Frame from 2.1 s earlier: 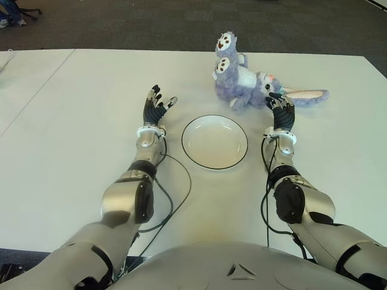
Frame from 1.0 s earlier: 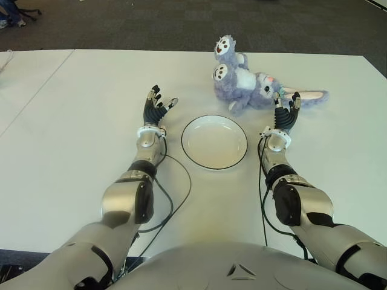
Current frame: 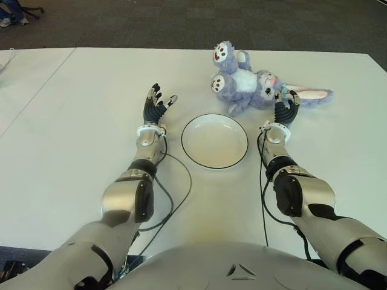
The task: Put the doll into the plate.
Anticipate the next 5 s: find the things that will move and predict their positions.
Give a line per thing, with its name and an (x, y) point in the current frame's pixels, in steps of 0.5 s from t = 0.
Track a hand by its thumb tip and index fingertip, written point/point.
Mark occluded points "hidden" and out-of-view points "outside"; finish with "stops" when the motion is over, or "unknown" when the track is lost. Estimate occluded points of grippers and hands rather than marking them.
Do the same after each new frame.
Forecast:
right robot hand: (278, 91)/(291, 91) (306, 86)/(329, 80) (322, 83)/(348, 73) (325, 80)/(349, 70) (334, 66)/(365, 53) (321, 93)/(340, 63) (316, 97)/(327, 65) (315, 107)/(317, 77) (314, 99)/(313, 71) (304, 85)/(302, 54) (284, 88)/(279, 59)

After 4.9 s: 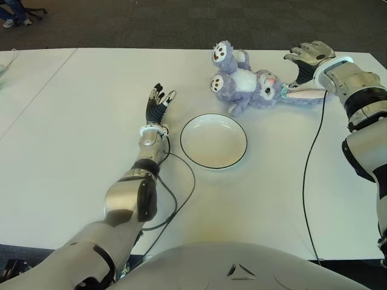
purple plush bunny: (252, 85) (252, 85) (252, 85) (255, 85) (259, 86) (263, 85) (269, 84) (270, 83) (271, 82) (273, 80) (278, 65)
right robot hand: (290, 86)/(285, 57) (269, 93)/(263, 65) (257, 98)/(252, 71) (258, 102)/(256, 75) (261, 105)/(261, 78) (265, 101)/(267, 78) (270, 96)/(275, 80) (272, 96)/(278, 80) (273, 95)/(280, 80) (276, 94)/(284, 78) (282, 83)/(292, 66)

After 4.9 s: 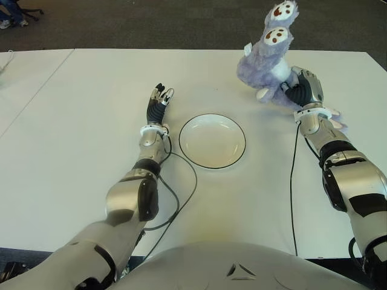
purple plush bunny: (278, 67) (275, 50) (257, 49) (225, 83) (209, 114) (203, 132) (203, 134) (202, 135) (201, 136) (202, 139) (202, 140)
right robot hand: (283, 85)/(293, 69) (278, 68)/(290, 47) (264, 68)/(281, 43) (245, 96)/(237, 70) (228, 122)/(216, 99) (218, 137)/(209, 117) (217, 141)/(209, 120) (215, 145)/(209, 122) (214, 148)/(208, 124) (215, 151)/(205, 113) (217, 146)/(207, 102)

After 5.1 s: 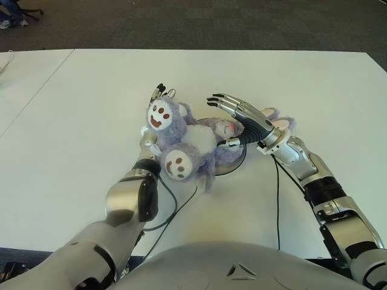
right robot hand: (218, 144)/(207, 100) (235, 118)/(229, 63) (256, 101)/(259, 37) (283, 79)/(298, 27) (301, 72)/(325, 42) (303, 84)/(329, 71) (297, 100)/(322, 90) (284, 110)/(305, 93) (283, 114)/(292, 94) (279, 115)/(282, 93) (273, 113)/(277, 91)

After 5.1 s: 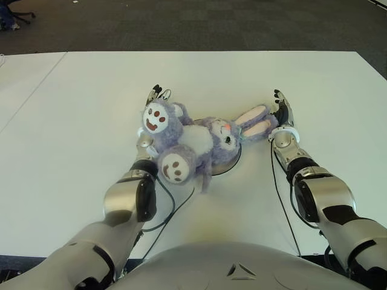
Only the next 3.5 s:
right robot hand: (272, 112)/(276, 91) (266, 111)/(271, 89) (267, 111)/(271, 90) (266, 111)/(269, 92) stops

